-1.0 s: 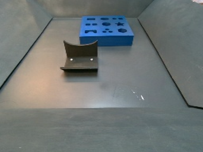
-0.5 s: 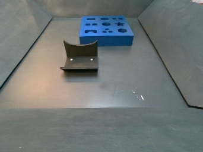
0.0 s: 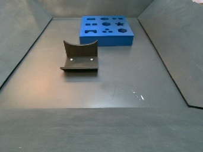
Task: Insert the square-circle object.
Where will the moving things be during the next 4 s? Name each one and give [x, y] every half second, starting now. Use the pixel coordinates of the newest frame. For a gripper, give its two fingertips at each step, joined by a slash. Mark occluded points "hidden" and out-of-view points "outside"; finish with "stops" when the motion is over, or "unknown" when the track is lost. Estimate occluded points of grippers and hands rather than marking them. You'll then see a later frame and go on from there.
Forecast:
red square-circle peg: hidden [119, 1] [120, 2] [120, 3] [122, 6] [122, 8] [121, 11] [119, 13] [118, 15]
robot gripper: outside outside outside outside outside [124, 4]/[123, 2] [122, 8]/[121, 6] [120, 13]/[119, 10] [119, 15]/[118, 12]

